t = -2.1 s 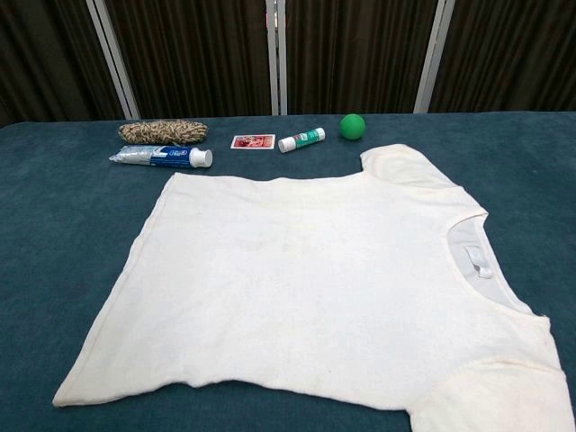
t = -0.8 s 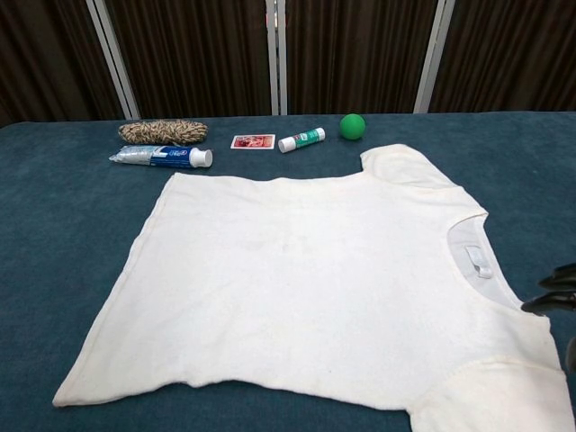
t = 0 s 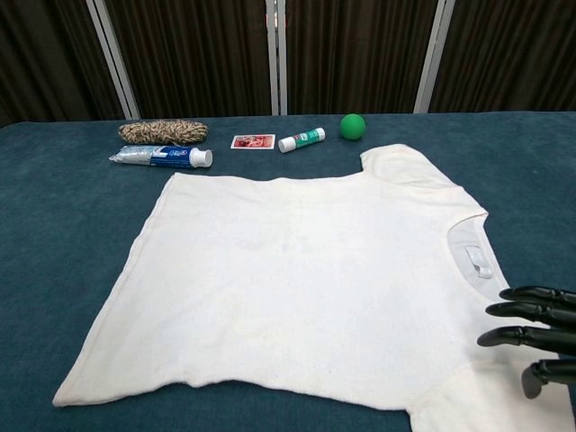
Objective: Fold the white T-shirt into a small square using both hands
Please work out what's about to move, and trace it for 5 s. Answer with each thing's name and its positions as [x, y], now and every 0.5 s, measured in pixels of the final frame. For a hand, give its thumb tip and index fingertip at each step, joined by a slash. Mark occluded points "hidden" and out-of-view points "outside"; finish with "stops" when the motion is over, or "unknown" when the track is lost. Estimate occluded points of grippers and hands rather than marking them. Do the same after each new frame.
left robot hand: outside outside outside outside outside [0, 360]/[48, 298] [15, 403]/[64, 350] [46, 409]/[88, 364] [66, 399]/[95, 369] [81, 385]/[94, 376] [79, 386]/[87, 378]
right robot hand: [574, 419]/[531, 396] [563, 423]/[511, 394] [534, 404]/[495, 376] [529, 402]/[507, 388] [530, 401]/[536, 397] [534, 402]/[540, 398] [536, 407]/[541, 404] [536, 411]/[541, 408] [536, 411]/[540, 408] [535, 410]/[538, 407] [541, 413]/[546, 410]

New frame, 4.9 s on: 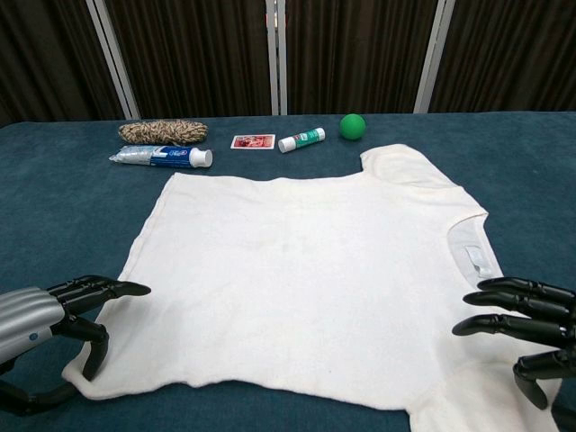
white T-shirt: [322, 286] [322, 288] [318, 300] [312, 324] [311, 338] [315, 323] [315, 290] [299, 268] [290, 257] [292, 254] [295, 256]
left robot hand: [80, 385]/[88, 378] [75, 387]/[81, 380] [35, 406]/[43, 397] [5, 428]/[7, 426] [0, 430]/[0, 430] [43, 347]/[46, 340] [90, 254]/[94, 244] [94, 219]/[97, 209] [98, 207]/[99, 197] [109, 206]/[110, 197] [118, 208]/[119, 200]
right robot hand: [539, 411]/[544, 408] [551, 421]/[554, 417] [573, 430]/[573, 430] [574, 430]/[574, 430] [574, 430]/[574, 430] [564, 359]/[560, 355] [513, 255]/[506, 249] [474, 195]/[468, 189] [466, 180]/[461, 175] [462, 174]/[458, 169] [455, 179]/[452, 173]

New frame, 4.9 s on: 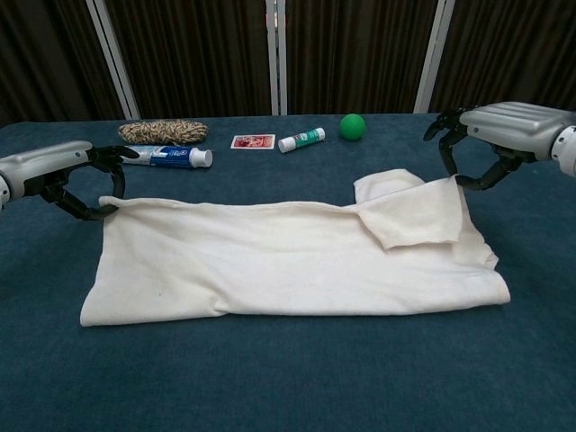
left robot hand: [117, 207]/[118, 199] [124, 212]/[126, 205] [128, 216]/[129, 209] [122, 208]/[127, 179] [113, 187]/[120, 152] [103, 175]/[110, 139] [63, 166]/[70, 117] outside outside outside outside
right robot hand: [456, 179]/[453, 174] [451, 177]/[448, 172] [446, 178]/[444, 172] [445, 180]/[443, 175] [448, 181]/[445, 176] [450, 204]/[419, 144] [486, 212]/[431, 142] [492, 175]/[438, 105] [446, 159]/[413, 121] [410, 168]/[395, 147] [396, 181]/[383, 170]

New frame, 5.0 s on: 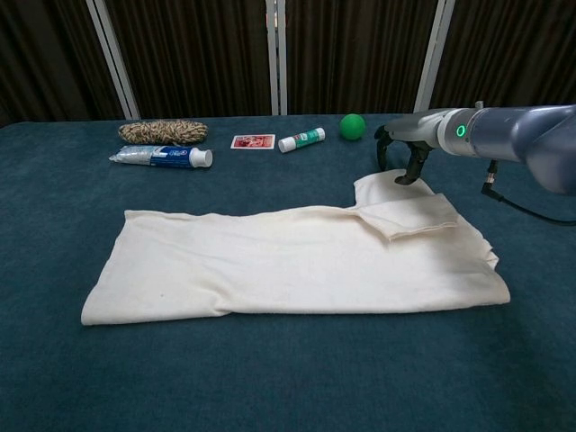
right robot hand: [396, 181]/[383, 170] [400, 187]/[389, 170] [400, 186]/[392, 169] [398, 185]/[392, 168] [401, 184]/[394, 167] [405, 186]/[396, 169] [410, 192]/[400, 176] [419, 202]/[409, 189] [425, 215]/[404, 200] [429, 221]/[398, 202] [428, 228]/[388, 213]

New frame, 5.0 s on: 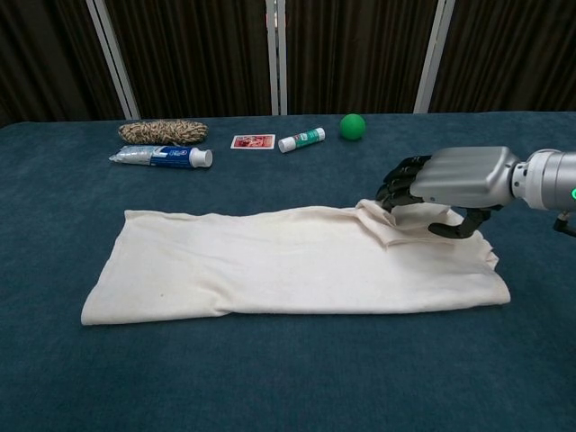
left robot hand: outside outside outside outside outside [0, 252]/[0, 203] [38, 267]/[75, 221] [80, 267]/[123, 230] [104, 269]/[143, 239] [110, 277]/[155, 246] [115, 272]/[162, 246]
right robot hand: [428, 228]/[389, 212] [427, 236]/[380, 227] [427, 241]/[381, 231] [464, 206]/[412, 191] [564, 175]/[500, 126] outside outside outside outside outside outside

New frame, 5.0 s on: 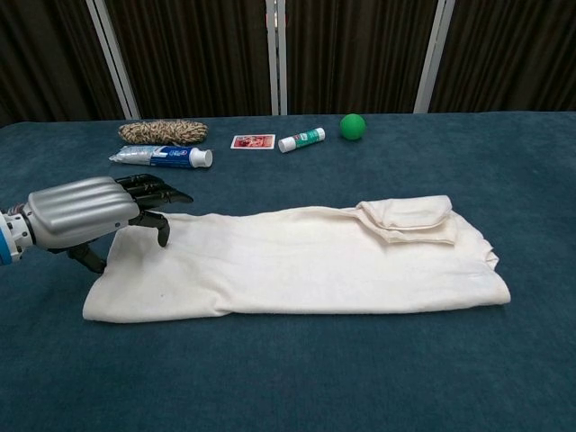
white T-shirt: [297, 263] [297, 263] [298, 263] [297, 263] [282, 262] [231, 262] [133, 265] [110, 266] [148, 261] [172, 261] [180, 261]
left robot hand: [115, 272]/[163, 246] [120, 272]/[164, 251] [127, 271]/[159, 255] [128, 268]/[154, 254] [101, 264]/[128, 248] [40, 257]/[71, 239] [0, 257]/[0, 240] [0, 232]/[0, 216] [74, 214]/[98, 201] [142, 221]/[173, 209] [175, 237]/[205, 226]

